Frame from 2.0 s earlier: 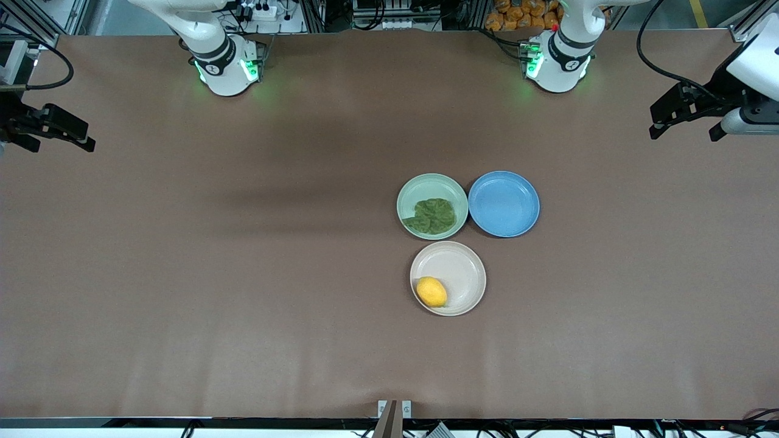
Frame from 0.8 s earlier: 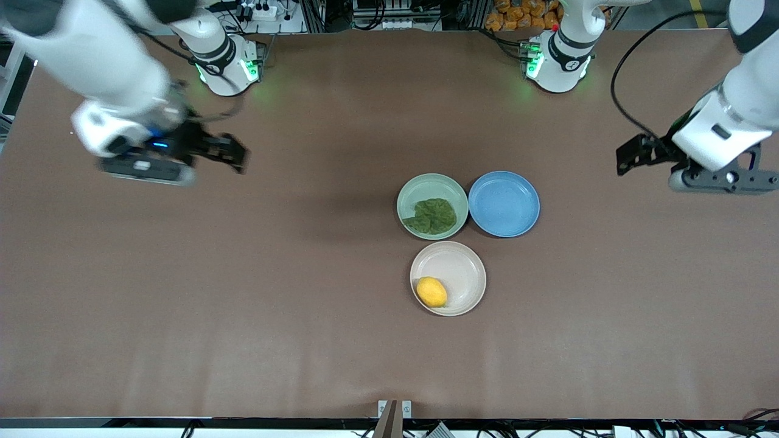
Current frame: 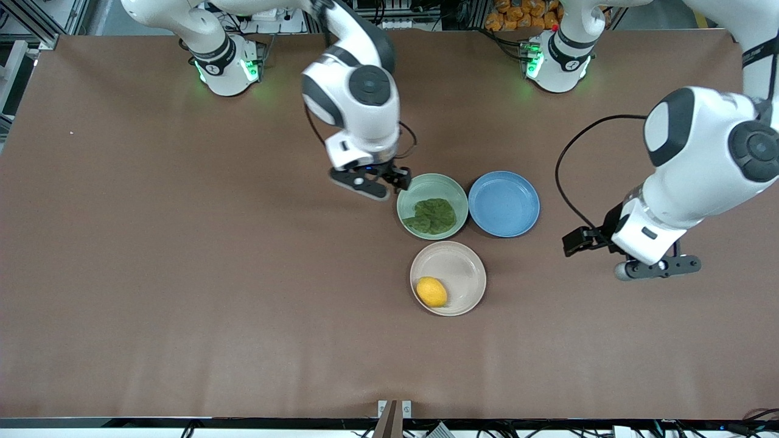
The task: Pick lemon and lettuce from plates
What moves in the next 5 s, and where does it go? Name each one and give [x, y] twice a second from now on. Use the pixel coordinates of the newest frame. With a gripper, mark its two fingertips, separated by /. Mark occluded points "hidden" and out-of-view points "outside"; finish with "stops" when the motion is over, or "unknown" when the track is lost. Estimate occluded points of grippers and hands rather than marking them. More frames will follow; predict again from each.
green lettuce leaf: [431, 217] [431, 217] [431, 217] [430, 219] [425, 220] [388, 219] [307, 221] [161, 238] [146, 262] [173, 274] [185, 280]
robot's left gripper: [567, 253]/[608, 249] [546, 271]/[584, 268] [521, 283]/[557, 279] [506, 295]/[541, 287] [486, 308]/[516, 296] [467, 310]/[494, 297] [443, 299]/[471, 287] [429, 296]/[456, 284] [420, 295]/[447, 284] [419, 296]/[446, 286] [422, 298]/[442, 290]
robot's right gripper: [361, 177]/[395, 190] [394, 182]/[422, 197] [407, 198]/[436, 210] [411, 210]/[434, 219] [422, 220]/[423, 221] [413, 211]/[413, 211] [300, 221]/[300, 221] [152, 240]/[153, 240] [139, 263]/[140, 263] [170, 278]/[170, 278] [170, 278]/[184, 282]

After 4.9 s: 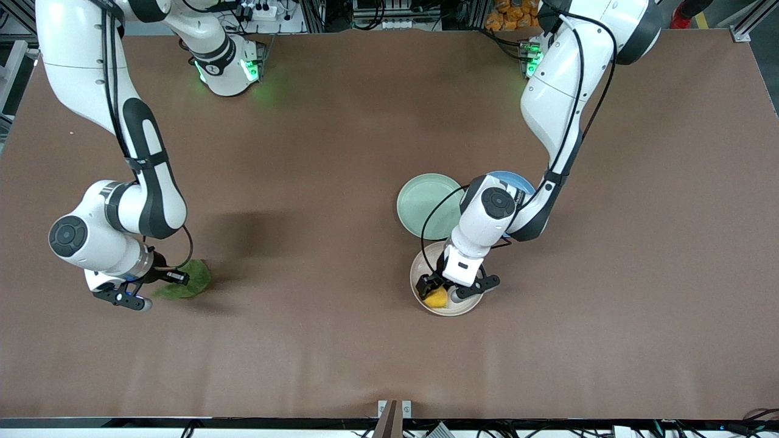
yellow lemon: [435, 294] [444, 302] [482, 290] [521, 277] [559, 265] [591, 256] [622, 248] [614, 243] hidden hidden [607, 248]
robot's left gripper: [422, 298]/[442, 290] [428, 306]/[448, 298] [463, 303]/[484, 293] [494, 274]/[517, 266] [544, 264]/[568, 259] [592, 258]/[616, 255] [609, 244]/[635, 244] [606, 246]/[640, 245] [577, 253]/[611, 249] [572, 233]/[606, 227] [580, 211]/[614, 204]
robot's right gripper: [173, 278]/[183, 282] [132, 276]/[163, 287] [33, 254]/[74, 267] outside outside outside/[7, 150] outside/[15, 160] outside/[28, 170] outside/[45, 172] outside/[48, 165] outside/[51, 155]

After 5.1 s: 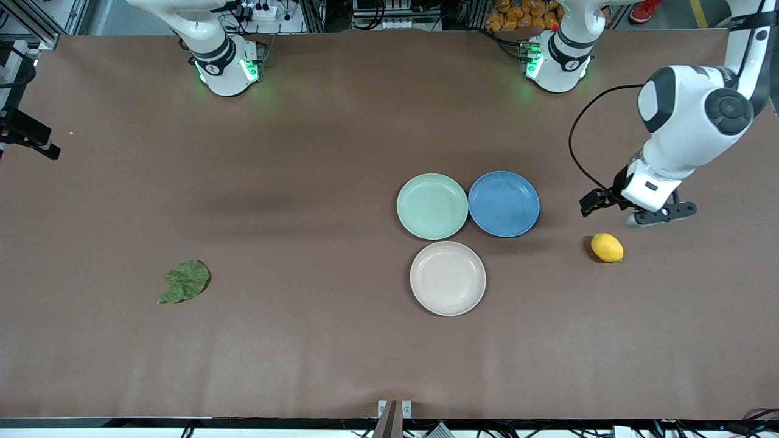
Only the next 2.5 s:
robot's left gripper: [585, 214]/[619, 207] [625, 217]/[664, 209] [649, 184]/[693, 176] [654, 165]/[701, 158] [656, 151]/[709, 149] [658, 145]/[711, 143]
robot's right gripper: [2, 156]/[56, 155] [23, 160]/[75, 157] [37, 160]/[89, 156] [34, 154]/[85, 150] stops

